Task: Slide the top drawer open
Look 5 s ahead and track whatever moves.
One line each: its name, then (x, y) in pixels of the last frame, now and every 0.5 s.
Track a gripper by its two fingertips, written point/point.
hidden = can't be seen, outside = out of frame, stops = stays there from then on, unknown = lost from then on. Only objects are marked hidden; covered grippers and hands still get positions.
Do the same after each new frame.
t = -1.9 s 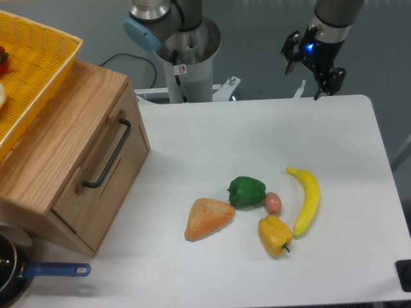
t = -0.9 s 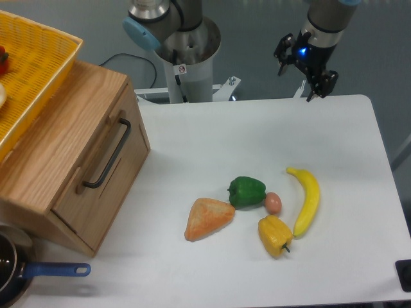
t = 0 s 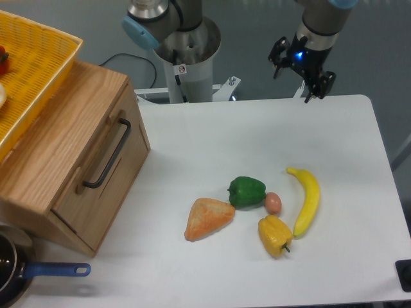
gripper: (307, 99)/(278, 77) (295, 108)/(264, 88) (281, 114)/(245, 99) (250, 136)/(212, 127) (225, 146)/(185, 140) (199, 153)/(160, 146) (175, 155)/(134, 147) (164, 155)/(123, 147) (152, 157)/(112, 148) stops

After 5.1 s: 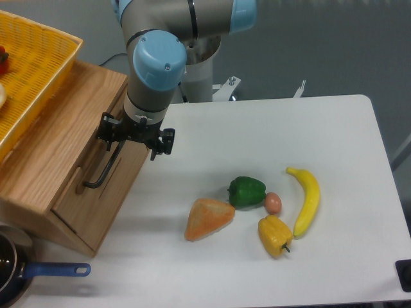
wooden drawer with black handle: (49, 146) (49, 146) (49, 146) (53, 147) (61, 150) (74, 155) (87, 159) (97, 163) (106, 166) (115, 170) (123, 173)
gripper: (151, 157)/(111, 148) (151, 158)/(112, 149) (152, 159)/(113, 151) (157, 160)/(118, 152) (167, 161)/(127, 153) (183, 161)/(144, 154) (196, 162)/(157, 156) (207, 163)/(167, 157) (215, 164)/(176, 160) (227, 163)/(188, 158) (234, 162)/(195, 158)

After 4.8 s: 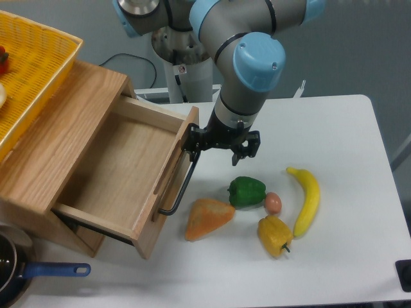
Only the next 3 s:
wooden drawer with black handle: (121, 172) (126, 174) (131, 176) (133, 176) stops
gripper: (232, 162)/(193, 158) (237, 163)/(198, 159) (243, 164)/(203, 161) (246, 165)/(207, 161) (246, 164)/(207, 161) (244, 161)/(204, 157) (257, 152)/(217, 147)

